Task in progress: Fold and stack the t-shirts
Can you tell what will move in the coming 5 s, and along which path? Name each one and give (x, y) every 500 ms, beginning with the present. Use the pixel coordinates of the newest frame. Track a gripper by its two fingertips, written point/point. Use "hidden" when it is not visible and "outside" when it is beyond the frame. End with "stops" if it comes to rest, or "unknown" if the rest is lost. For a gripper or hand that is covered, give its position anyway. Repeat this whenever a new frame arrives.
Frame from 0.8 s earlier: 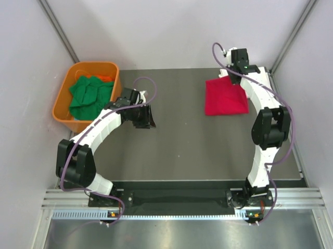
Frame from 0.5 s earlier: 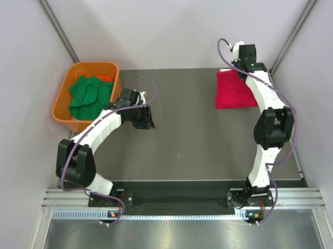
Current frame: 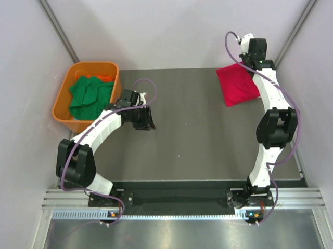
folded red t-shirt: (239, 85) (248, 80) (248, 82) (240, 84) (234, 85) (234, 84) (238, 84) (241, 84) (242, 82) stops
robot's right gripper: (254, 65)/(254, 65) (264, 62)/(264, 62) (264, 68)/(264, 68) (245, 65)/(245, 65) (240, 70)/(240, 70) (238, 63)/(238, 63) (248, 71)/(248, 71) (259, 70)/(259, 70) (259, 68)/(259, 68) stops

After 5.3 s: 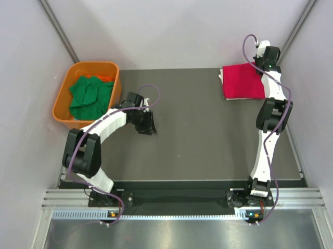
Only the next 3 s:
robot's left gripper: (152, 134)/(156, 133) (152, 134)/(157, 133) (152, 135)/(157, 134) (154, 136)/(158, 135) (156, 99)/(166, 97) (146, 107)/(159, 107) (144, 111)/(157, 111)
robot's right gripper: (259, 68)/(259, 68) (259, 67)/(259, 67) (258, 62)/(267, 60) (262, 64)/(265, 64) (230, 72)/(247, 77) (230, 114)/(244, 121) (233, 114)/(248, 120)

